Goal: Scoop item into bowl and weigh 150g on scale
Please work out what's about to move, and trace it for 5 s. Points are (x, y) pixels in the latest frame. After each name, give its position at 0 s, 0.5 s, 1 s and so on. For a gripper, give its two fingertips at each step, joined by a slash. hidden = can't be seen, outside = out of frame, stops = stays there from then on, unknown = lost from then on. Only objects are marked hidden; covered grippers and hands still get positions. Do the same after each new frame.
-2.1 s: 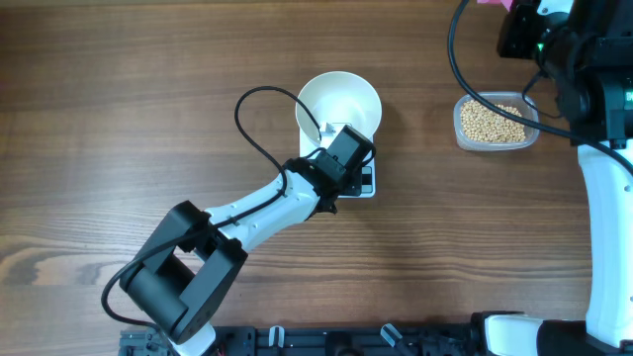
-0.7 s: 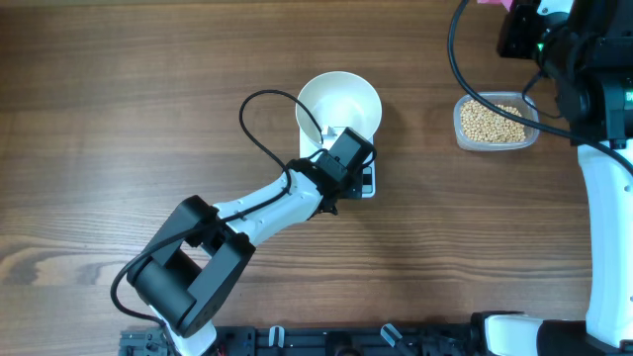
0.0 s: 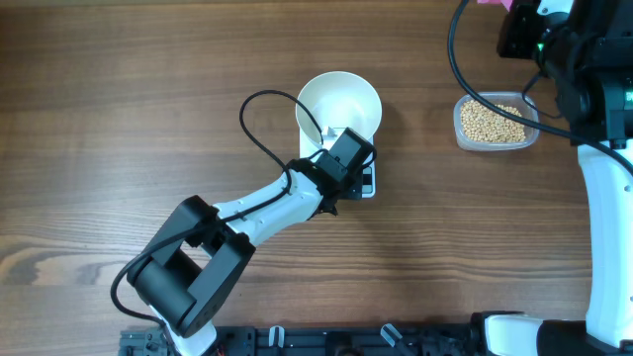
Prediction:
pink measuring scoop: (496, 1) (496, 1) (495, 1) (494, 2) (494, 2) (475, 2) (508, 2) (521, 2) (521, 2) (528, 2) (532, 4)
robot's left gripper: (344, 178)/(344, 178) (344, 178)/(344, 178) (341, 177)/(341, 177) (272, 152)/(286, 150) (247, 163)/(298, 155) stops
robot's right gripper: (516, 5)/(516, 5) (516, 5)/(516, 5) (516, 5)/(516, 5) (515, 6)/(516, 6) (515, 6)/(516, 6) (495, 7)/(496, 7) (531, 8)/(532, 8) (543, 10)/(544, 10) (543, 10)/(544, 10) (546, 6)/(547, 6) (552, 17)/(553, 17)

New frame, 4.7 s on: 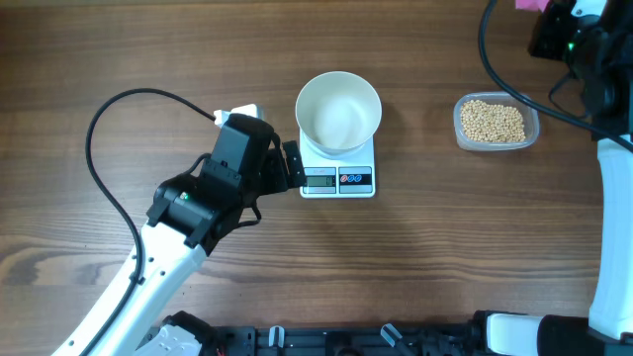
pink measuring scoop: (532, 2) (532, 6) (525, 29) (521, 45) (525, 35) (538, 27) (535, 34) (529, 49) (525, 71) (517, 96) (513, 112)
robot's right gripper: (554, 9)/(554, 9) (550, 17)/(550, 17) (536, 54)/(537, 54) (535, 58)/(536, 58) (541, 44)/(541, 44) (546, 48)/(546, 48) (538, 50)/(538, 50) (566, 54)/(567, 54) (540, 82)/(541, 82) (538, 97)/(538, 97) (527, 115)/(528, 115)

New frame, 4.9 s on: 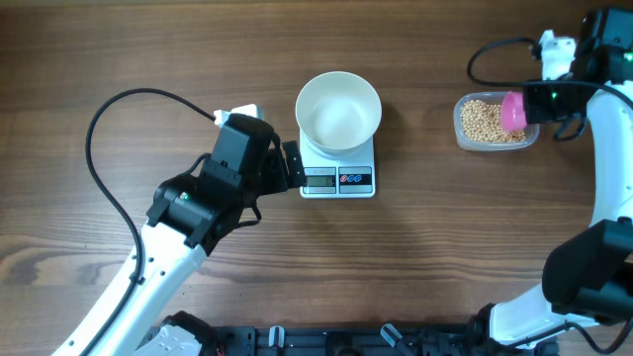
pink measuring scoop: (516, 111) (501, 117) (500, 120) (501, 121) (503, 121) (507, 120) (515, 118) (522, 113) (496, 100) (436, 90) (394, 91)
robot's right gripper: (532, 109)/(532, 109) (509, 117)/(510, 116) (512, 125)/(512, 125) (515, 128)/(515, 128) (512, 130)/(512, 130) (534, 129)/(534, 129) (551, 140)/(551, 140) (557, 134)/(557, 135) (540, 124)/(540, 124) (472, 110)/(472, 110) (436, 106)/(436, 106)

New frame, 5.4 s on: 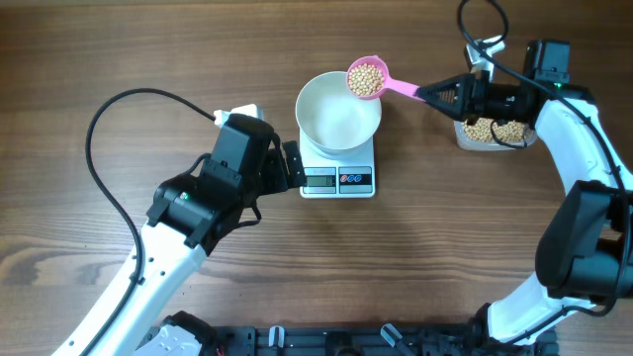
pink measuring scoop: (377, 81) (358, 97) (354, 90) (356, 92) (350, 90) (345, 87) (397, 75) (490, 75) (532, 104) (507, 115) (490, 118)
robot's right gripper: (420, 93)/(420, 93) (395, 104)/(395, 104) (385, 99)/(386, 99) (380, 101)/(380, 101) (364, 111)/(365, 111) (359, 114)/(359, 114) (408, 74)/(409, 74) (537, 102)/(538, 102) (545, 115)/(545, 115) (523, 124)/(524, 124) (498, 130)/(499, 130)

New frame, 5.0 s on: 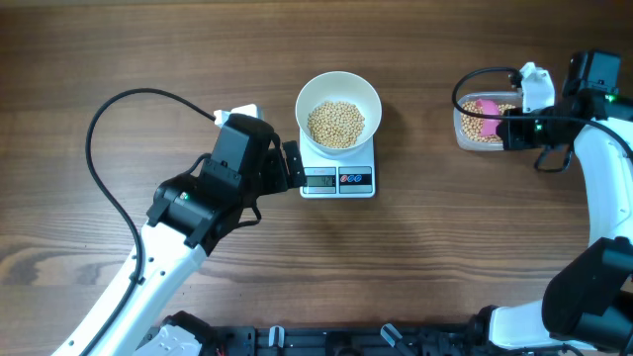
pink measuring scoop: (490, 118) (489, 118) (499, 112) (512, 104) (526, 96) (467, 84) (380, 91) (353, 99) (347, 96) (336, 99) (376, 91)
robot's right gripper: (498, 130)/(499, 130) (499, 130)/(500, 130) (521, 134)/(521, 134) (549, 132)/(549, 133) (562, 125)/(562, 125) (503, 105)/(503, 106) (406, 104)/(406, 105) (382, 109)/(383, 109) (372, 107)/(372, 107) (360, 112)/(361, 112) (385, 89)/(385, 89)

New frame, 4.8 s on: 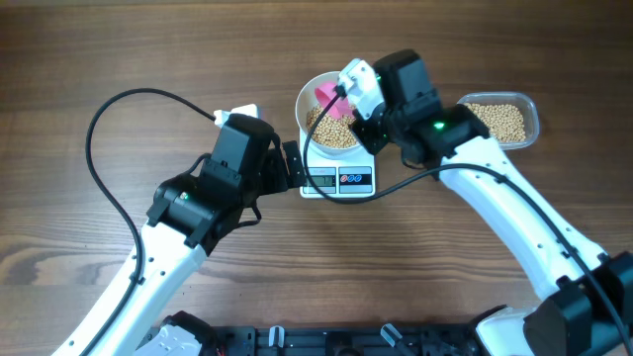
pink measuring scoop: (334, 101) (439, 75) (518, 92) (505, 105) (492, 117) (496, 120) (502, 121) (513, 117) (523, 111) (525, 107) (502, 97)
robot's right gripper: (357, 112)/(357, 112) (472, 94)/(472, 94) (534, 108)/(535, 107) (520, 123)/(520, 123) (492, 137)/(493, 137) (506, 134)/(507, 134) (523, 136)/(524, 136) (544, 134)/(544, 135) (554, 133)/(554, 133) (556, 132)/(556, 132) (546, 129)/(546, 129)

